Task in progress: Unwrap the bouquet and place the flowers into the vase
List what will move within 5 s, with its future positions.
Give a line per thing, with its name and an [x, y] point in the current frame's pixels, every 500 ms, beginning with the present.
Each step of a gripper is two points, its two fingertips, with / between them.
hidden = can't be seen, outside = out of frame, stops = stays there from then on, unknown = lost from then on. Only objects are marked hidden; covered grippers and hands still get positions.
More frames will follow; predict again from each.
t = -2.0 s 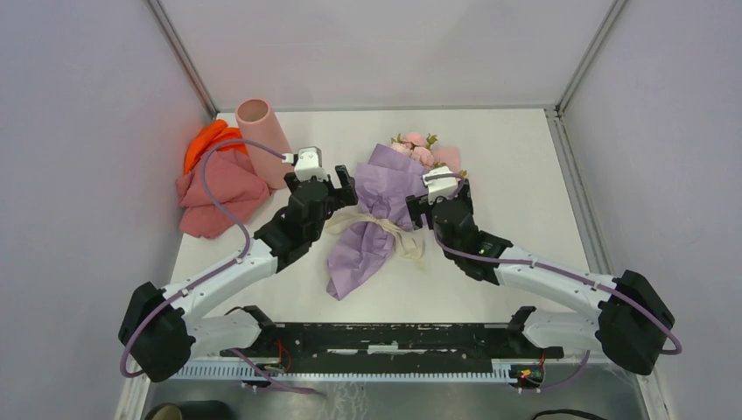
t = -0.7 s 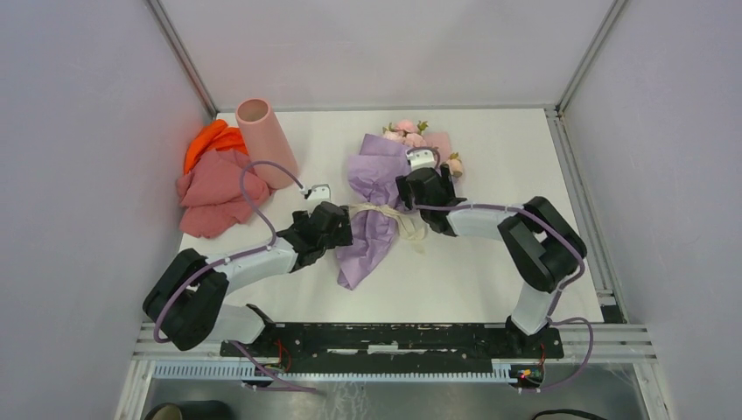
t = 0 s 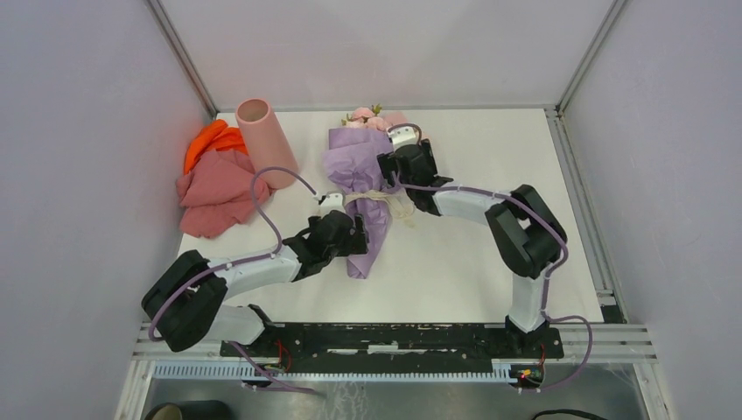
robot's left gripper: [335, 239]/[364, 237] [318, 183]/[349, 175] [347, 169]/[375, 162] [350, 171]/[377, 164] stops
robot's right gripper: [393, 169]/[421, 159] [415, 187]/[444, 176] [407, 224]/[431, 210] [395, 225]/[415, 211] [403, 231]/[417, 220] [406, 222]/[406, 222] [421, 213]/[423, 212] [409, 226]/[421, 216] [411, 219]/[411, 219] [426, 212]/[426, 212] [426, 208]/[432, 204]

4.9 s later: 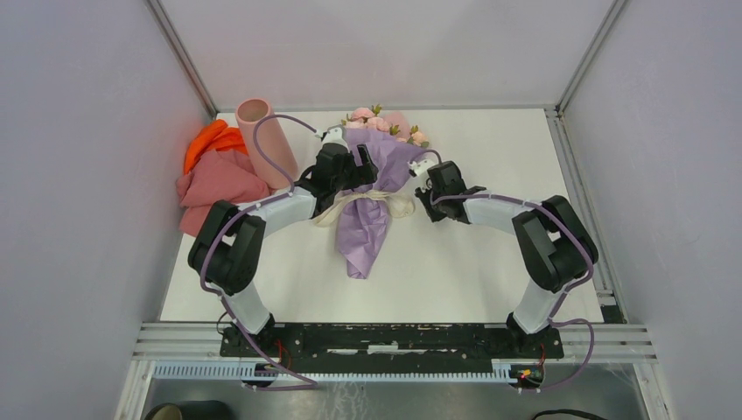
cream ribbon: [368, 202] [368, 202] [368, 202] [368, 202] [370, 201] [375, 199] [386, 195] [399, 193] [398, 197] stops
robot's left gripper: [348, 175]/[375, 169] [348, 175]/[375, 169] [348, 175]/[375, 169] [349, 174]/[376, 168] [348, 175]/[375, 169] [348, 176]/[375, 170] [348, 176]/[375, 170] [343, 172]/[369, 164] [332, 196]/[352, 181] [335, 206]/[344, 184] [336, 207]/[337, 185]
robot's right gripper: [428, 212]/[432, 210] [409, 172]/[416, 168] [399, 202]/[407, 195] [393, 208]/[412, 190] [405, 190]/[405, 190] [417, 187]/[417, 187] [477, 166]/[477, 166] [512, 162]/[514, 163] [499, 172]/[502, 173] [483, 176]/[491, 175] [481, 176]/[490, 175]

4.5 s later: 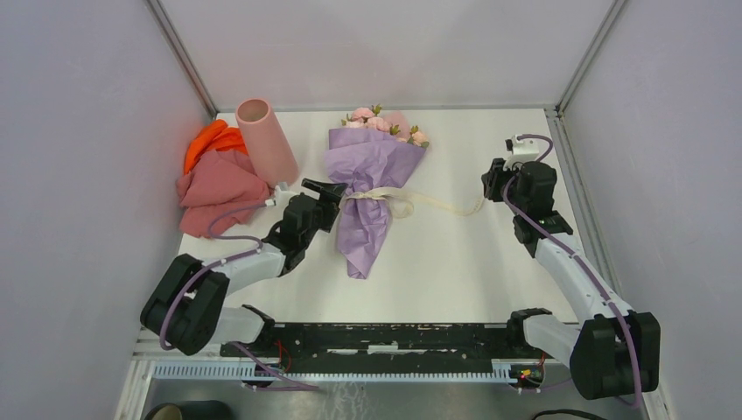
cream ribbon: [398, 201] [398, 201] [398, 201] [397, 201] [392, 198] [387, 195] [377, 194] [366, 193] stops
robot's left gripper: [337, 206]/[344, 184] [334, 207]/[335, 184] [333, 216]/[333, 193] [338, 205]/[337, 187] [337, 190]/[337, 190] [318, 167]/[318, 167] [294, 155]/[294, 155] [270, 158]/[270, 158] stops
robot's right gripper: [483, 176]/[491, 175] [481, 176]/[489, 175] [480, 177]/[488, 176] [480, 179]/[489, 178] [479, 181]/[487, 180] [474, 187]/[483, 186] [457, 196]/[468, 194] [403, 195]/[420, 186] [386, 198]/[404, 186] [390, 193]/[402, 181] [403, 187]/[403, 187]

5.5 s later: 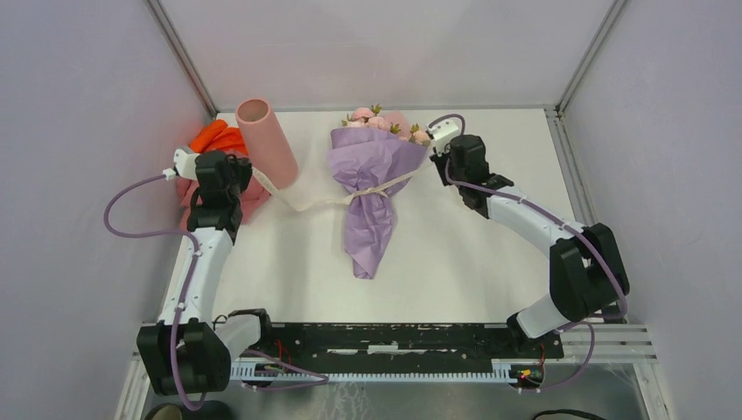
pink flower bouquet in purple paper: [374, 179] [379, 180] [379, 180] [379, 180] [381, 182] [385, 180] [390, 179] [391, 185] stops
cream ribbon: [356, 195] [359, 204] [370, 204] [372, 204] [372, 204] [376, 203] [380, 202] [380, 210] stops
robot's left gripper: [245, 160]/[245, 160] [247, 167]/[256, 140] [322, 149]/[337, 130] [363, 147]/[381, 132] [365, 170]/[383, 155] [365, 171]/[384, 157] [363, 167]/[380, 151] [361, 169]/[378, 154] [373, 153]/[389, 138] [387, 174]/[403, 158] [388, 176]/[403, 161]
robot's right gripper: [443, 164]/[443, 164] [422, 179]/[439, 169] [395, 192]/[409, 180] [379, 198]/[391, 186] [379, 198]/[385, 192] [386, 192]/[386, 192] [399, 188]/[399, 188] [399, 204]/[400, 203] [396, 205]/[401, 201] [399, 209]/[401, 206] [405, 198]/[405, 198]

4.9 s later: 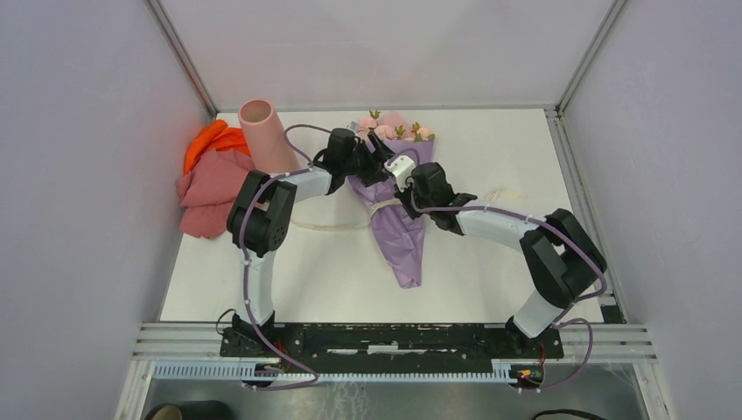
cream ribbon: [384, 210] [386, 208] [386, 208] [395, 203] [408, 190] [421, 178] [430, 188] [438, 199] [444, 206] stops
robot's right gripper: [403, 202]/[403, 202] [411, 193]/[414, 190] [409, 210]/[410, 209] [413, 195]/[413, 195] [434, 179]/[434, 179] [517, 44]/[517, 44] [507, 81]/[507, 81] [462, 184]/[478, 178] [443, 192]/[459, 186] [440, 185]/[454, 180] [447, 190]/[447, 190]

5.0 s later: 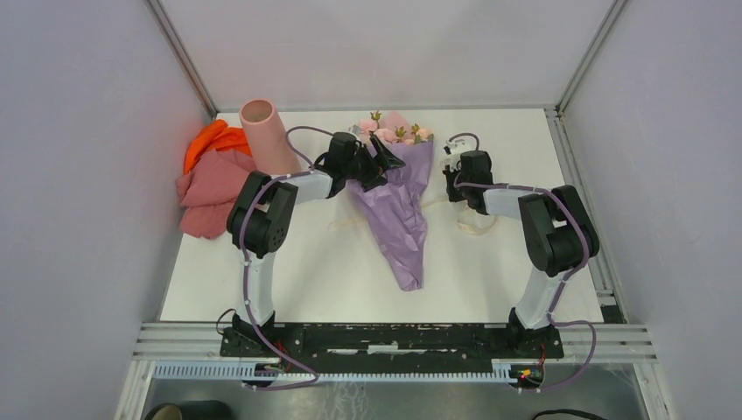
pink flower bouquet in purple paper: [393, 187] [392, 188] [390, 189] [386, 189] [384, 189] [384, 189] [385, 191] [396, 199] [408, 203] stops
cream ribbon: [446, 207] [465, 197] [487, 189] [499, 198] [494, 193] stops
robot's left gripper: [387, 180]/[404, 165] [384, 182]/[402, 167] [383, 182]/[400, 167] [375, 168]/[398, 156] [362, 162]/[388, 151] [330, 215]/[355, 202] [381, 195]/[403, 186] [445, 223]/[472, 223] [425, 210]/[455, 212] [393, 207]/[424, 206] [394, 210]/[425, 210]
robot's right gripper: [447, 190]/[447, 190] [460, 186]/[460, 186] [516, 129]/[516, 129] [499, 148]/[512, 147] [438, 193]/[449, 189] [426, 185]/[436, 181] [441, 178]/[452, 173] [485, 156]/[500, 154] [466, 167]/[483, 165] [479, 182]/[510, 182] [488, 210]/[514, 213]

